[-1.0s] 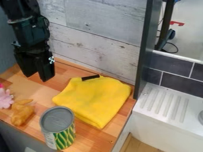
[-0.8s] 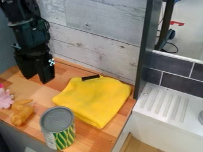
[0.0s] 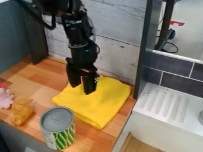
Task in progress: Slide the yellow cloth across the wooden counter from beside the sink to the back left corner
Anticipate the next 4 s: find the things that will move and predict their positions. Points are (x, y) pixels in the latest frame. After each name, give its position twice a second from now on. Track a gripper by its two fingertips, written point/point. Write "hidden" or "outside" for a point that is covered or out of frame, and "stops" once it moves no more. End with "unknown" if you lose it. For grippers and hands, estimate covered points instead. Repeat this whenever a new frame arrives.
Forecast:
yellow cloth: (94, 99) (94, 99) (92, 96) (75, 81) (61, 73) (46, 73) (43, 75) (42, 78) (42, 78)
black robot gripper: (75, 86)/(89, 94) (79, 95)/(93, 105) (77, 94)/(91, 105) (63, 81)/(77, 89) (49, 73)/(64, 80) (33, 74)/(49, 80) (27, 75)/(43, 79) (20, 72)/(38, 75) (12, 67)/(31, 69)

